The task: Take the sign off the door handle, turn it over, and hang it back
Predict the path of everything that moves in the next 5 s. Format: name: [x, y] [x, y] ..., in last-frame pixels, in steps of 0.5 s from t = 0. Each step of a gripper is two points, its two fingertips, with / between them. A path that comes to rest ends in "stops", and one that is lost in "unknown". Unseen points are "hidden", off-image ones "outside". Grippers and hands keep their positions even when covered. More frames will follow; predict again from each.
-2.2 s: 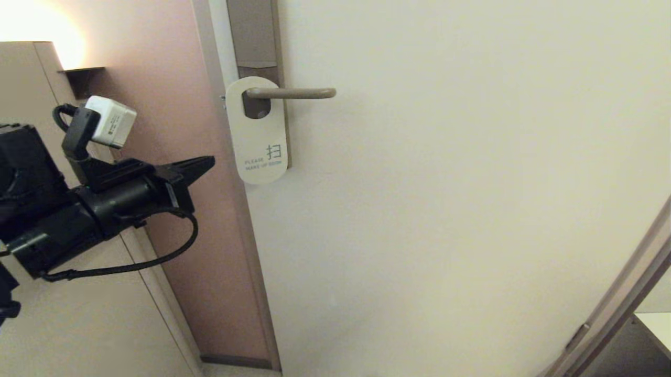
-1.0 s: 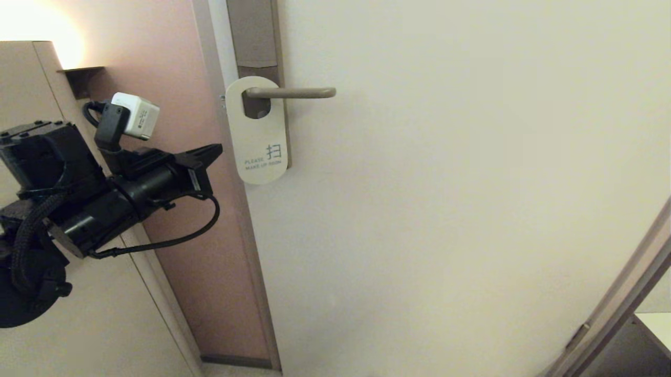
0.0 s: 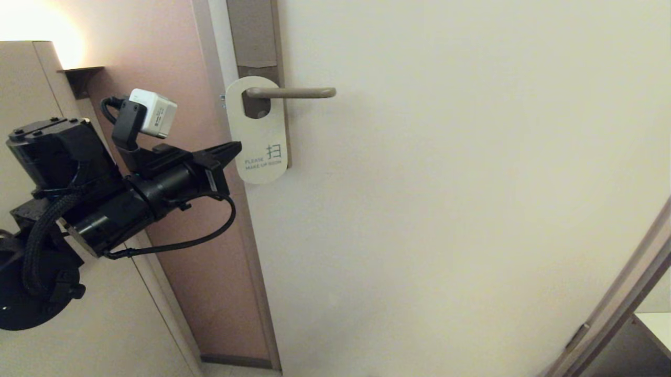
robot's left gripper: [237, 149]/[238, 149] [226, 140]/[227, 140] [216, 139]/[217, 139] [216, 140]/[217, 140] [216, 155]/[217, 156] [233, 159]/[234, 159] [233, 135]/[234, 135] [236, 135]/[237, 135] [234, 130]/[235, 130] [233, 130]/[234, 130] [217, 134]/[218, 134]

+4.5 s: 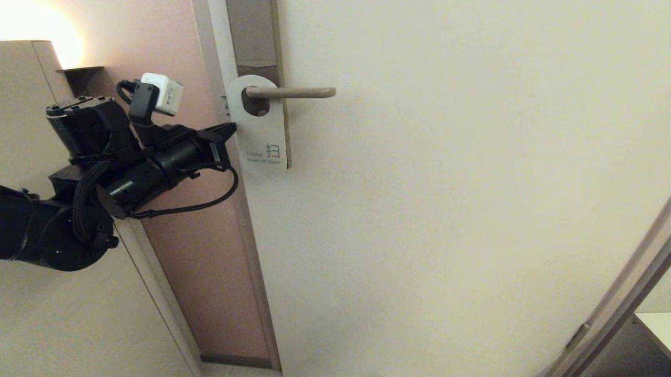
robot's left gripper: [232, 129]/[233, 130] [215, 135]/[216, 135] [157, 151]/[158, 151] [80, 195]/[82, 195] [50, 320]/[52, 321] outside outside stops

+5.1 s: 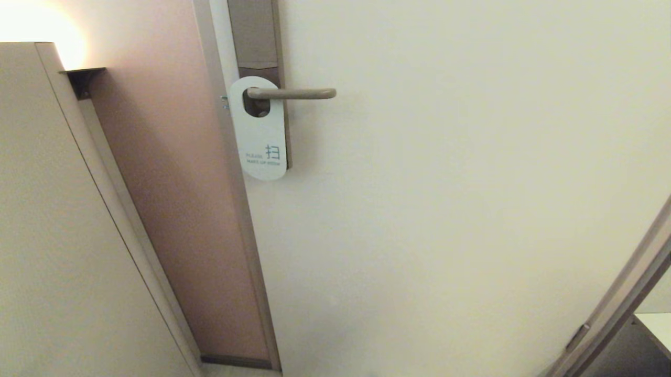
robot's left gripper: outside outside outside outside outside outside [3, 185]/[5, 185] [67, 171]/[68, 171] [112, 174]/[113, 174] [142, 167]/[143, 167] [169, 160]/[170, 160]

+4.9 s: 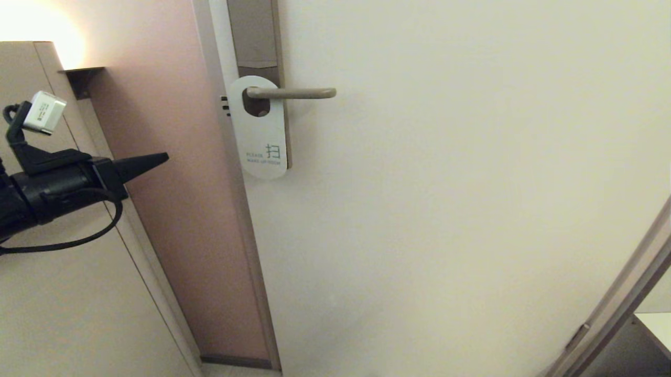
robot's left gripper: [166, 162]/[166, 162] [199, 153]/[199, 153] [212, 158]/[212, 158] [213, 157]/[217, 157] [215, 152]/[231, 155] [226, 142]/[247, 146] [234, 143]/[256, 148] [237, 149]/[260, 155] [243, 152]/[266, 159] [254, 155]/[277, 163] [257, 146]/[281, 154]

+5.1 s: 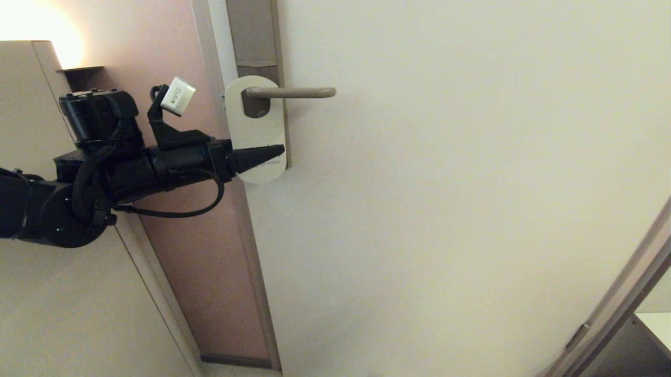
white door hanger sign: [256, 129] [256, 129] [256, 129] [256, 129] [260, 132] [264, 130] [269, 129] [274, 129] [279, 128] stops
robot's left gripper: [258, 144]/[281, 153] [261, 144]/[285, 153] [263, 141]/[287, 150] [264, 140]/[288, 150] [274, 143]/[279, 145] [277, 141]/[278, 141] [284, 140]/[285, 140] [286, 141]/[287, 141] [291, 140]/[292, 141] stops

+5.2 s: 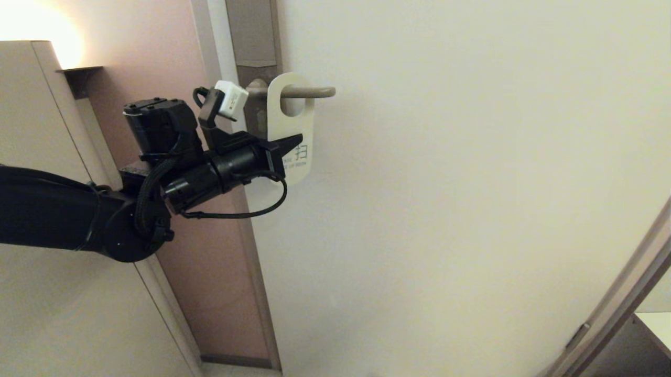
white door hanger sign: [290, 130] [297, 125] [309, 127] [319, 124] [331, 124] [358, 127] [366, 142] [368, 160] [370, 178] [391, 177] [411, 176]
robot's left gripper: [297, 140]/[299, 140] [305, 137]/[306, 137] [316, 139]/[318, 140] [329, 137]/[330, 138] [340, 136]/[341, 136] [366, 143]/[367, 143] [383, 168]/[384, 168] [380, 203]/[381, 204] [392, 214]/[393, 216] [407, 214]/[409, 215] [432, 198]/[432, 199]

